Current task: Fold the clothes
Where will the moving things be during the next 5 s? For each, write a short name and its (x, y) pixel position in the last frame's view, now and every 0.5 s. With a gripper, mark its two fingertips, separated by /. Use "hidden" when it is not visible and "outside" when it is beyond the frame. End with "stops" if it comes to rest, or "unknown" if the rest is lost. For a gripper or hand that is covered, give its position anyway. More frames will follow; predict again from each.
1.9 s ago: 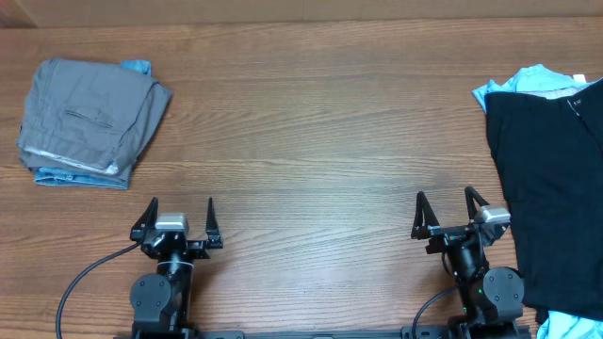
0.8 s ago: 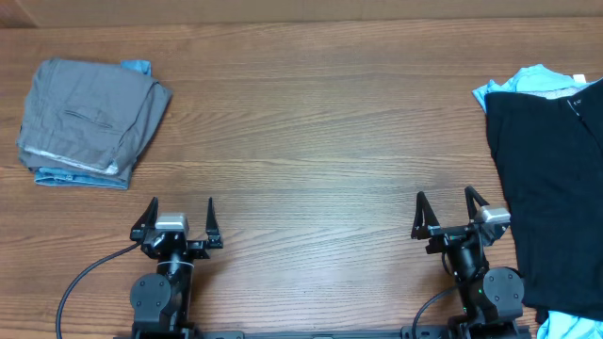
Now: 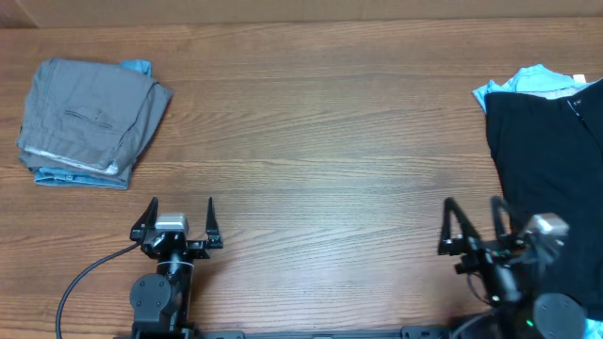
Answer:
black shorts: (560, 198) (560, 198) (560, 198) (560, 198) (560, 198) (560, 198) (560, 198) (560, 198) (561, 198) (570, 188) (551, 155)
robot's right gripper: (439, 200)/(483, 196) (483, 135)/(545, 151) (486, 110)/(545, 129) (504, 90)/(543, 102) (494, 95)/(529, 100) (494, 108)/(528, 112) (483, 114)/(515, 116) (488, 116)/(507, 117) (505, 111)/(505, 111) (556, 71)/(556, 71) outside

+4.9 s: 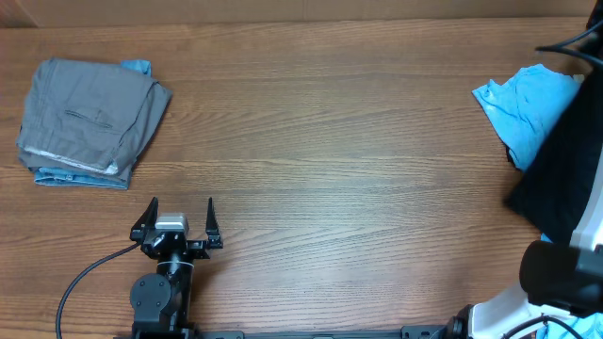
black shorts: (573, 160) (464, 136) (356, 111) (356, 111) (357, 110) (358, 109) (358, 109) (357, 109) (357, 109) (341, 116) (301, 128)
robot's left gripper: (157, 200)/(209, 200) (157, 200)/(209, 200) (157, 199)/(209, 199) (151, 185)/(211, 195) (228, 150)/(239, 148) (238, 159)/(258, 150) (215, 142)/(242, 131) (225, 158)/(250, 149) (239, 159)/(239, 159) (223, 132)/(223, 132) (176, 56)/(176, 56)
robot's right gripper: outside outside (360, 12)/(360, 12) (356, 16)/(357, 16) (357, 19)/(357, 19) (357, 24)/(358, 24) (358, 24)/(358, 24) (358, 24)/(358, 24) (358, 25)/(358, 25) (378, 71)/(378, 70) (397, 124)/(397, 124)

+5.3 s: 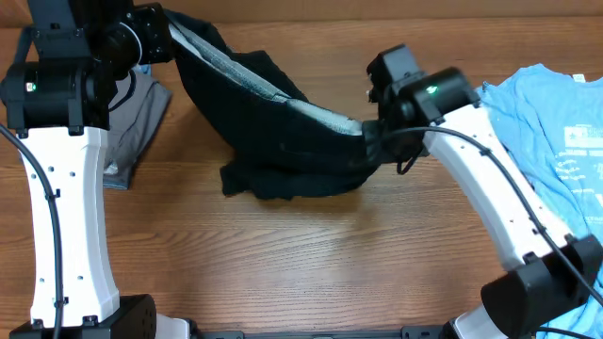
black shorts: (275, 132) (239, 115) (227, 110) (232, 105) (232, 106) (232, 106) (232, 107) (245, 106) (278, 89) (297, 107) (314, 107)
robot's left gripper: (160, 22)/(160, 22) (160, 8)/(160, 8) outside (183, 2)/(183, 2) (183, 4)/(183, 4) (182, 3)/(182, 3) (182, 3)/(182, 3) outside outside outside (102, 75)/(102, 75)
robot's right gripper: (381, 156)/(381, 156) (362, 178)/(387, 180) (335, 156)/(356, 164) (319, 132)/(336, 144) (309, 138)/(326, 152) (314, 149)/(330, 161) (313, 151)/(320, 158) (321, 162)/(322, 162) (416, 68)/(416, 68) (498, 57)/(498, 57) (586, 119)/(586, 119)

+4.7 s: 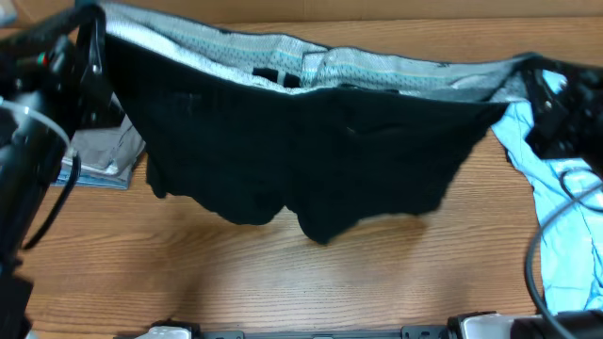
black shorts: (300, 127) (323, 94) (346, 61) (369, 28) (360, 83) (349, 102) (339, 111) (319, 118) (298, 126) stops
robot's left gripper: (92, 12)/(92, 12) (131, 114)/(131, 114) (149, 89)/(149, 89) outside (234, 68)/(234, 68) (237, 118)/(237, 118) (214, 113)/(214, 113) (167, 101)/(167, 101) (141, 77)/(187, 68) (240, 76)/(240, 76) (313, 136)/(313, 136)
robot's right gripper: (525, 65)/(525, 65) outside (550, 108)/(550, 108) outside (457, 99)/(457, 99) (418, 151)/(418, 151) (379, 190)/(380, 190) (296, 200)/(296, 200) (241, 202)/(284, 198) (406, 113)/(406, 113) (416, 123)/(416, 123)

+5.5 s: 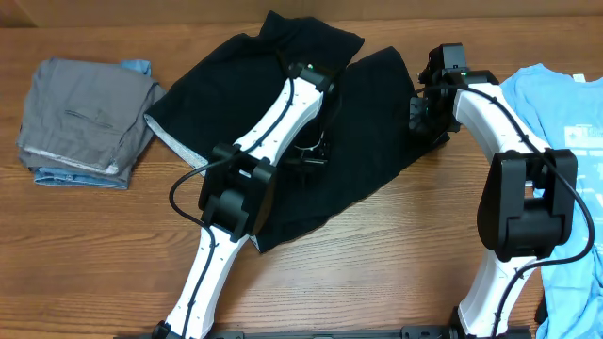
black shorts: (294, 127) (296, 129) (298, 130) (299, 130) (296, 141) (296, 141) (296, 141) (296, 141) (296, 141) (297, 140) (323, 138)
robot's left gripper: (305, 182)/(305, 182) (293, 206)/(293, 206) (283, 205)/(283, 205) (295, 213)/(295, 213) (272, 237)/(272, 237) (269, 154)/(288, 153) (226, 133)/(275, 122) (221, 137)/(271, 126) stops
robot's right gripper: (420, 126)/(420, 126) (420, 154)/(420, 154) (428, 196)/(428, 196) (437, 149)/(440, 150) (451, 138)/(457, 139) (435, 107)/(435, 107) (357, 73)/(360, 72) (338, 59)/(367, 57) (341, 70)/(363, 79) (350, 81)/(350, 81) (392, 73)/(392, 73)

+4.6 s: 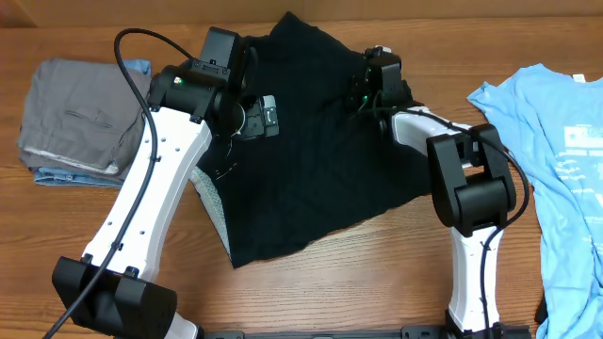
black shorts: (297, 140) (329, 137) (354, 136) (358, 137) (360, 137) (360, 137) (360, 137) (360, 138) (351, 140) (339, 143) (339, 143)
robot's left gripper: (221, 137)/(271, 126) (221, 137)/(271, 126) (221, 137)/(271, 126) (221, 137)/(271, 126) (229, 111)/(277, 100) (248, 140)/(270, 127) (264, 150)/(285, 138) (271, 152)/(278, 149) (253, 143)/(255, 142) (217, 166)/(243, 158) (199, 151)/(231, 142)
robot's right gripper: (353, 80)/(353, 81) (397, 78)/(397, 78) (442, 96)/(442, 96) (454, 60)/(503, 71) (478, 75)/(531, 88) stops

